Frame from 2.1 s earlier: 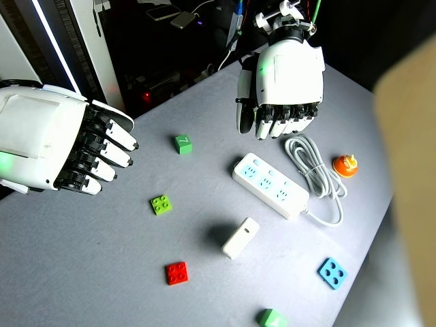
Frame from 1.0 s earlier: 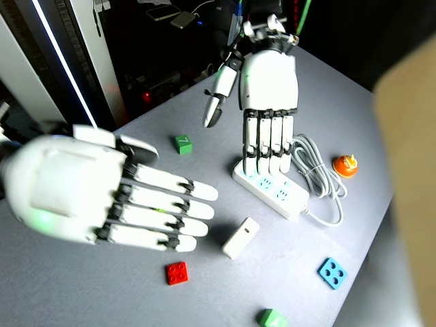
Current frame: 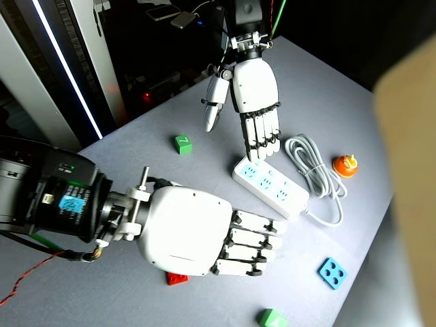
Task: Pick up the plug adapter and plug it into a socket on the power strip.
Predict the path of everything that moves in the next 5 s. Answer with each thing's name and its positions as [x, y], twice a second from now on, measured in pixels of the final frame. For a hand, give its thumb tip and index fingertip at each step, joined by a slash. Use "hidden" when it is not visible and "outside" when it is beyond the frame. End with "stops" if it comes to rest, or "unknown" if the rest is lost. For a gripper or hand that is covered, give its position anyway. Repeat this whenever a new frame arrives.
white plug adapter: hidden [240, 238] [240, 238] [240, 238] [240, 238] [240, 238] [240, 238] [235, 234] [230, 233] [232, 238] [243, 240]
left robot hand: [196, 200]/[285, 228] [211, 214]/[286, 243] [217, 221]/[283, 246] [218, 225]/[281, 249] [218, 227]/[282, 248] [219, 229]/[282, 248] [219, 231]/[283, 247] [220, 229]/[269, 242] [219, 229]/[248, 237] [221, 233]/[250, 241] [231, 235]/[261, 244]
right robot hand: [208, 131]/[253, 161] [199, 144]/[245, 175] stops

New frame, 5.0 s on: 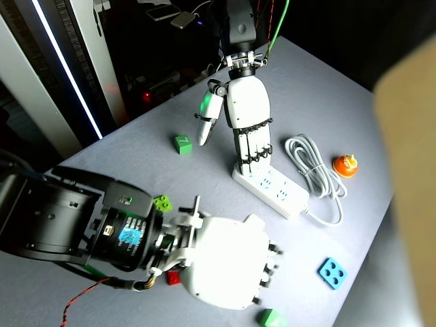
white plug adapter: [243, 240] [262, 218] [281, 196] [283, 184] [281, 182] stops
left robot hand: [231, 235]/[261, 244] [250, 213]/[280, 221] [268, 191]/[300, 198] [271, 180]/[302, 187] [269, 178]/[299, 185] [270, 178]/[300, 185] [271, 178]/[301, 185] [271, 178]/[301, 185] stops

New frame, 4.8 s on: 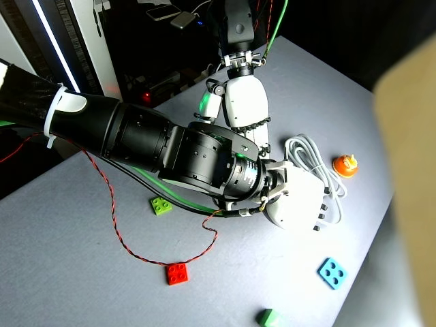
white plug adapter: [280, 183] [279, 182] hidden hidden hidden hidden hidden [286, 193] hidden [286, 193] [286, 193]
left robot hand: [268, 179]/[298, 186] [268, 178]/[297, 185] [271, 182]/[299, 188] [272, 185]/[300, 190] [274, 187]/[301, 192] [274, 188]/[304, 193] [272, 187]/[311, 197] [269, 186]/[320, 204] [280, 176]/[340, 208] [271, 175]/[324, 239] [234, 177]/[287, 241]
right robot hand: [201, 144]/[245, 174] [201, 144]/[245, 174] [201, 144]/[245, 174] [201, 144]/[245, 174] [201, 144]/[245, 174] [201, 144]/[245, 174] [202, 144]/[247, 173] [204, 144]/[250, 173] [217, 143]/[265, 173] [229, 144]/[280, 172] [238, 142]/[288, 171]

